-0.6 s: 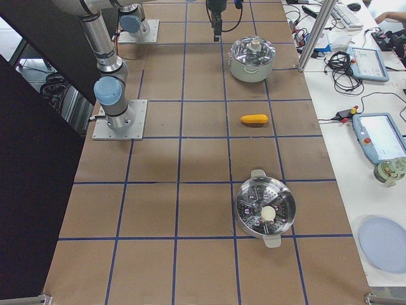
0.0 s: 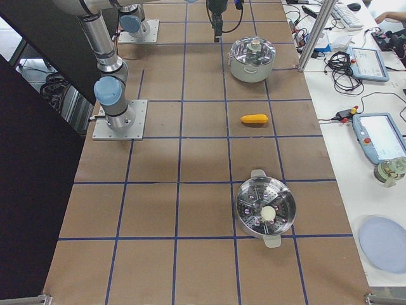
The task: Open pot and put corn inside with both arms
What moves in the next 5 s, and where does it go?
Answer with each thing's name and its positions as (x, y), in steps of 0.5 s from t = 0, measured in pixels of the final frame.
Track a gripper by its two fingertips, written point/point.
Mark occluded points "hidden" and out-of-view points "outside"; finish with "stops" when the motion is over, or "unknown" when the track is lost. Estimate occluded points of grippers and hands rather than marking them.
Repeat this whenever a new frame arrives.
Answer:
yellow corn cob: (254, 119) (254, 119) (254, 119) (254, 119) (254, 119) (254, 118) (253, 114) (249, 106) (245, 98) (243, 93) (243, 92)
left gripper: (217, 42)/(217, 39) (228, 51)/(228, 47) (239, 62)/(239, 58) (259, 102)/(259, 97) (260, 110)/(259, 105) (260, 117)/(259, 112) (258, 117)/(258, 112) (255, 109)/(254, 104) (251, 101)/(251, 96) (249, 96)/(249, 91) (249, 95)/(249, 90)
right gripper: outside outside outside outside outside outside (253, 31)/(253, 27) (254, 37)/(254, 32) (255, 42)/(255, 38) (255, 45)/(255, 41) (255, 44)/(255, 41)

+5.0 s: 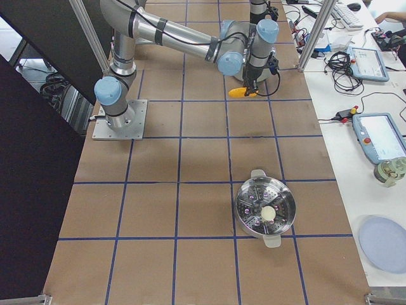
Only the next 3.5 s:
yellow corn cob: (243, 93) (245, 77) (247, 62) (250, 54) (253, 55) (254, 58) (254, 61) (254, 62)
glass pot lid: (252, 49) hidden hidden hidden (242, 30) stops
left gripper: (249, 96)/(249, 91) (250, 80)/(250, 76) (251, 65)/(251, 60) (254, 57)/(254, 52) (253, 55)/(253, 51) (245, 52)/(245, 49) (238, 50)/(238, 46) (226, 47)/(226, 43)

